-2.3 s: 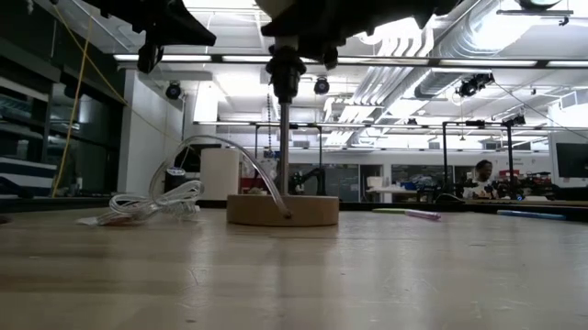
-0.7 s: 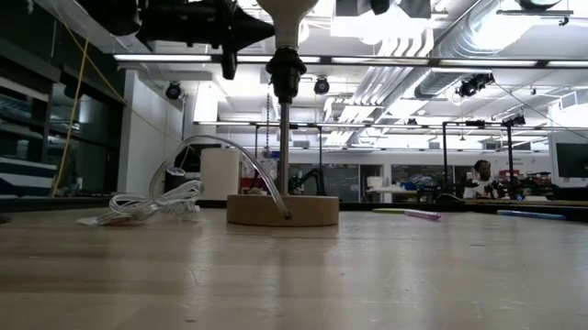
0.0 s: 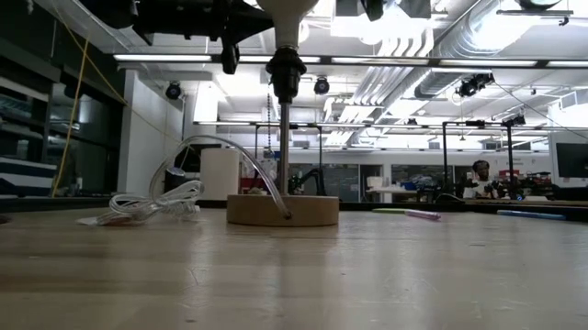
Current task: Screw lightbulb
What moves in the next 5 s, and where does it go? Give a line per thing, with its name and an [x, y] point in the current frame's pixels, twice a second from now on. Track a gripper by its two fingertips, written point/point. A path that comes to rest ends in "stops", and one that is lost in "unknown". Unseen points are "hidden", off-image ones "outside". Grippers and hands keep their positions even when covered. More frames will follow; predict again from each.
robot's left gripper: [276, 22]/[276, 22] [273, 15]/[273, 15] outside outside [258, 4]/[258, 4] [252, 21]/[252, 21] [250, 28]/[250, 28] [239, 28]/[239, 28] [239, 29]/[239, 29] [242, 27]/[242, 27] [219, 45]/[219, 45]
robot's right gripper: outside outside [315, 9]/[315, 9] [318, 25]/[318, 25] [317, 25]/[317, 25] [344, 32]/[344, 32] [332, 38]/[337, 59] [295, 19]/[308, 46] [266, 24]/[282, 48] outside/[325, 6] outside

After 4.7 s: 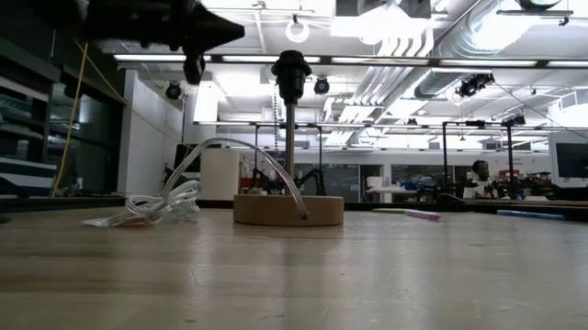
white light bulb: hidden hidden hidden hidden [431, 14] [414, 61] [430, 79] [435, 108] [439, 138] [435, 190] [439, 193]
robot's left gripper: [245, 32]/[245, 32] [210, 60]/[210, 60] [196, 84]/[196, 84] [196, 92]/[196, 92] stops
robot's right gripper: outside outside outside outside outside/[415, 22] [402, 73]/[402, 92] [415, 77]/[413, 97] [424, 134]/[424, 149] [427, 148]/[432, 163] [432, 134]/[432, 169] [425, 93]/[418, 127]

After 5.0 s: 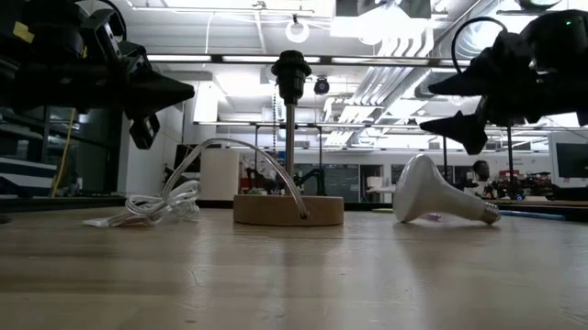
robot's left gripper: [196, 93]/[196, 93] [195, 97]/[195, 97] [195, 97]/[195, 97] [195, 103]/[195, 103] [195, 104]/[195, 104] [194, 105]/[194, 105] [194, 108]/[194, 108] [173, 89]/[173, 89] [139, 71]/[139, 71] [144, 75]/[144, 75] [144, 75]/[144, 75]
robot's right gripper: [425, 93]/[418, 127] [443, 26]/[426, 66] [458, 42]/[440, 84] [465, 61]/[449, 103] [460, 86]/[445, 94] stops

